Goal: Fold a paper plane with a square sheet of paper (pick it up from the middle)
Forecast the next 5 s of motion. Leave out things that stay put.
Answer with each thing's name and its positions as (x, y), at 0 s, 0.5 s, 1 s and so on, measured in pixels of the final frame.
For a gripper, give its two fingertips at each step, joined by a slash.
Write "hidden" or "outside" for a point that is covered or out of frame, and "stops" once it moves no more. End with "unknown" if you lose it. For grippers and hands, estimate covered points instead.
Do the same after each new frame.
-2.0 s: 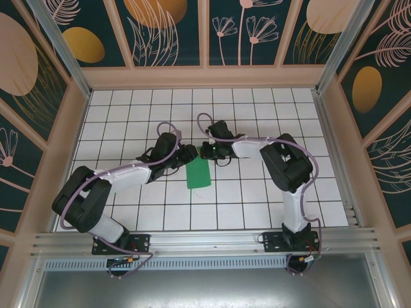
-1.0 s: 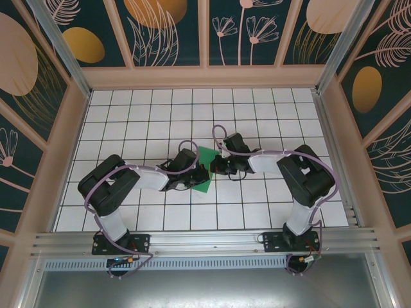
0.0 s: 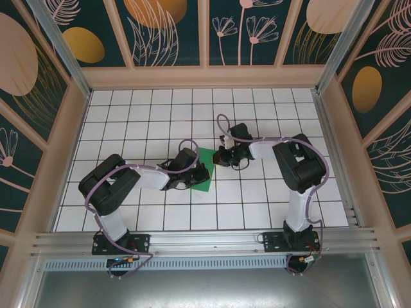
robot's left gripper: (208, 177)/(208, 177) (208, 177)/(209, 176) (179, 153)/(193, 144) (158, 164)/(175, 152) (156, 164)/(173, 152) (154, 165)/(171, 153) (155, 166)/(173, 155) (157, 165)/(174, 154) (166, 166)/(182, 156) (175, 166)/(189, 157) (174, 166)/(187, 157)
robot's right gripper: (213, 162)/(213, 162) (225, 143)/(225, 143) (207, 158)/(213, 158) (197, 174)/(205, 173) (202, 175)/(216, 171) (196, 182)/(215, 178) (198, 182)/(215, 178) (202, 180)/(214, 178) (202, 179)/(214, 178) (203, 179)/(215, 178) (198, 183)/(215, 178)

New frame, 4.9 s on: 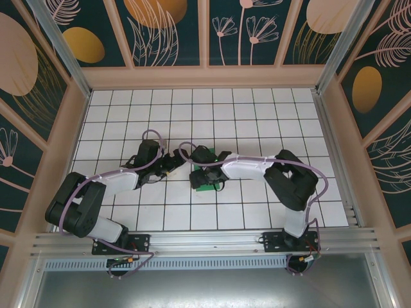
robot's left gripper: (175, 166)/(188, 157) (173, 167)/(186, 157) (177, 168)/(189, 159) (185, 170)/(196, 162) (193, 169)/(201, 163) (196, 166)/(203, 160) (198, 165)/(203, 162) (199, 165)/(202, 163) (199, 165)/(202, 163) (198, 176)/(201, 174) (199, 178)/(201, 176)
robot's right gripper: (197, 182)/(215, 178) (204, 180)/(215, 178) (204, 179)/(215, 178) (204, 179)/(215, 178) (204, 178)/(215, 178) (204, 178)/(215, 178) (203, 178)/(215, 177) (212, 168)/(218, 168) stops

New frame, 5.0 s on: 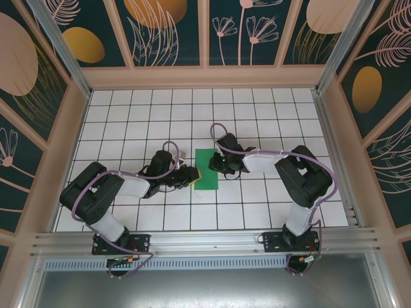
robot's left gripper: (199, 178)/(201, 176) (205, 171)/(209, 167) (206, 170)/(210, 167) (206, 171)/(210, 168) (207, 171)/(210, 168) (207, 170)/(210, 167) (211, 166)/(213, 164) (209, 168)/(211, 168) stops
robot's right gripper: (212, 166)/(215, 167) (212, 167)/(216, 168) (216, 162)/(222, 165) (216, 168)/(223, 170) (214, 172)/(218, 173) (215, 171)/(216, 171) (220, 171)/(220, 171) (217, 169)/(218, 169) stops

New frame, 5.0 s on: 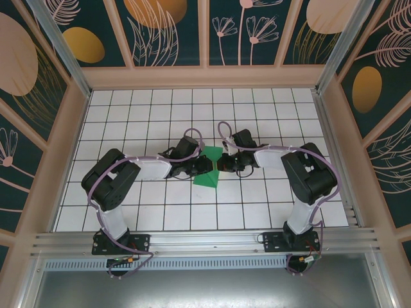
robot's left gripper: (210, 169)/(212, 168) (209, 170)/(211, 169) (208, 170)/(211, 169) (208, 171)/(210, 170) (208, 171)/(210, 171) (208, 171)/(210, 170) (207, 171)/(209, 170) (207, 169)/(209, 169) (207, 164)/(209, 163) (205, 167)/(207, 167) (195, 165)/(197, 164)

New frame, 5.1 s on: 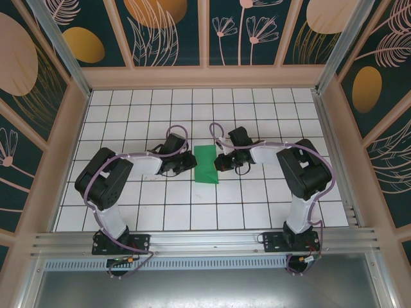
robot's left gripper: (193, 164)/(195, 163) (203, 159)/(205, 159) (204, 168)/(205, 168) stops
robot's right gripper: (216, 167)/(216, 167) (216, 167)/(216, 167) (216, 167)/(216, 167) (211, 165)/(213, 165) (208, 175)/(208, 175) (210, 177)/(210, 177) (212, 178)/(212, 178) (214, 178)/(214, 178) (216, 181)/(216, 181) (223, 185)/(223, 185) (217, 179)/(217, 179)

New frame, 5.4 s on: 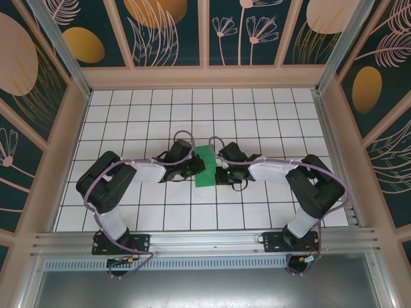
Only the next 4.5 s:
robot's left gripper: (203, 167)/(204, 167) (211, 174)/(212, 174) (212, 176)/(213, 176) (212, 176)/(212, 176) (212, 176)/(213, 175) (212, 175)/(212, 175) (201, 167)/(201, 167) (183, 158)/(183, 157) (170, 157)/(184, 148) (178, 158)/(192, 149)
robot's right gripper: (218, 180)/(218, 180) (218, 180)/(218, 180) (218, 180)/(218, 180) (216, 179)/(217, 179) (218, 181)/(218, 181) (218, 181)/(218, 181) (218, 181)/(218, 181) (218, 180)/(218, 180) (214, 158)/(223, 159) (213, 162)/(218, 163)

